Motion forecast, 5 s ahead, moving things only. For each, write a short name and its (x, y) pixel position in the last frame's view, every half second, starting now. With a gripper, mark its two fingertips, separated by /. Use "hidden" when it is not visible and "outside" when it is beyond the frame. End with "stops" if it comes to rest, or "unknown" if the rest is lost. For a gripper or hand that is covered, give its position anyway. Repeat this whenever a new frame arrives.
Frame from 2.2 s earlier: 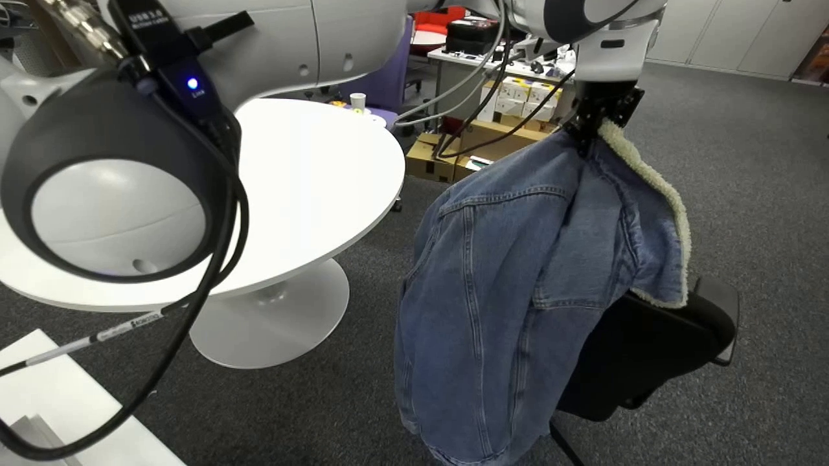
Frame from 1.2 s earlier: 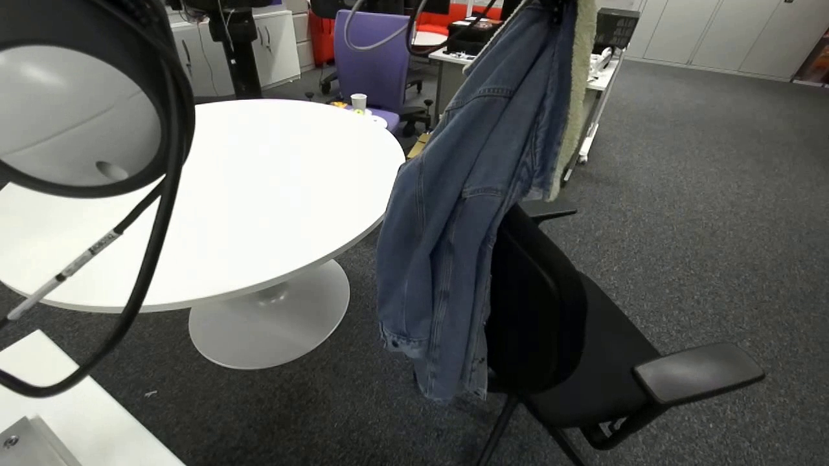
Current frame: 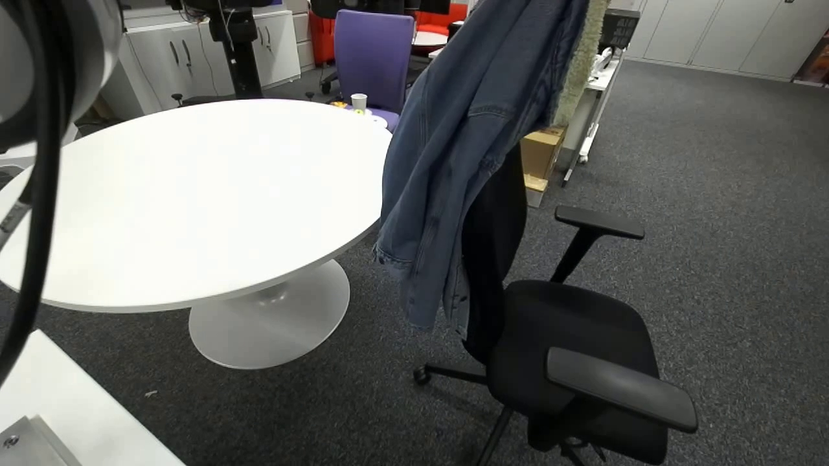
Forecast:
blue denim jacket with fleece collar: (474, 123) (513, 133) (596, 188) (650, 215) (704, 242) (704, 270) (668, 299) (635, 306) (595, 297) (533, 281) (477, 251)
black swivel office chair: (544, 324) (545, 324) (557, 328) (562, 331) (568, 335) (571, 336) (572, 334) (574, 333) (574, 331) (567, 329) (555, 326)
gripper: outside outside outside outside outside (724, 49)/(725, 42) (668, 126)/(667, 122) (680, 140)/(677, 135) (633, 130)/(633, 125) (569, 124)/(569, 120) (526, 109)/(527, 105)

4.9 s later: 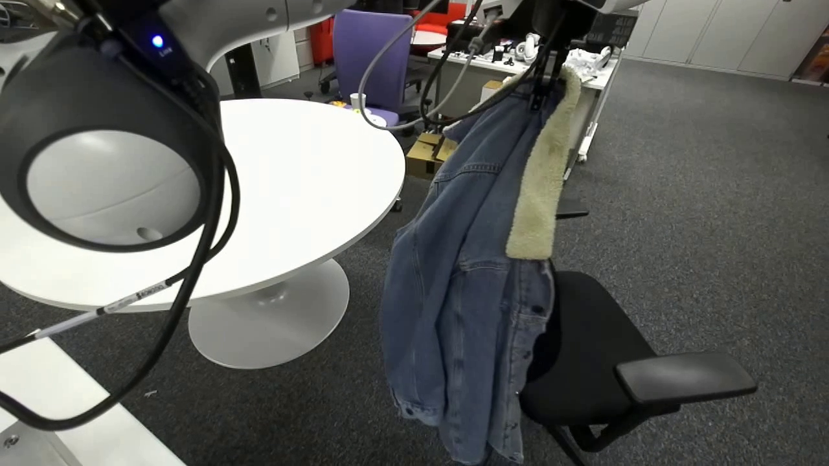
blue denim jacket with fleece collar: (482, 259) (464, 228) (454, 210) (450, 184) (445, 146) (440, 117) (440, 127) (448, 147) (450, 147) (464, 126) (499, 110)
gripper: (536, 113)/(537, 109) (509, 100)/(510, 95) (499, 75)/(500, 70) (488, 11)/(488, 5) outside outside outside outside outside outside outside

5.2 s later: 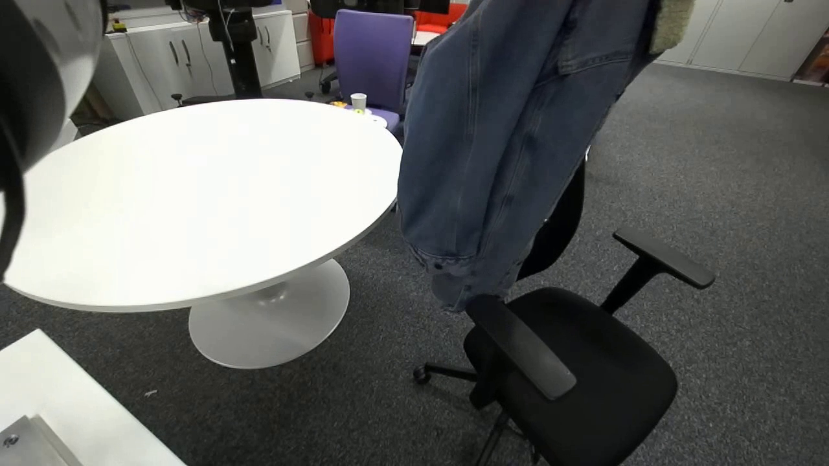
blue denim jacket with fleece collar: (513, 104) (564, 152) (615, 201) (590, 207) (573, 210) (567, 210) (557, 216) (549, 238) (526, 271) (508, 298) (508, 298)
gripper: outside outside outside outside outside outside outside (621, 42)/outside (552, 39)/outside (540, 14)/outside (542, 26)/outside

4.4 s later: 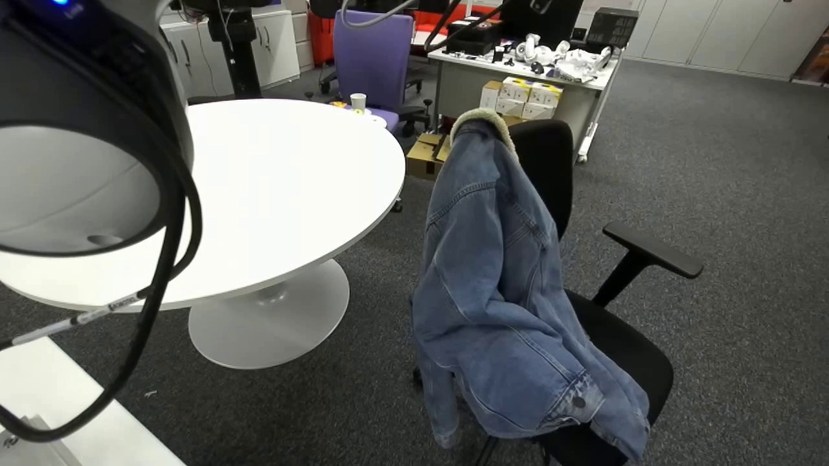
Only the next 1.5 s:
gripper: (540, 11)/outside (545, 24)/outside (504, 37)/outside (481, 44)/(497, 11)

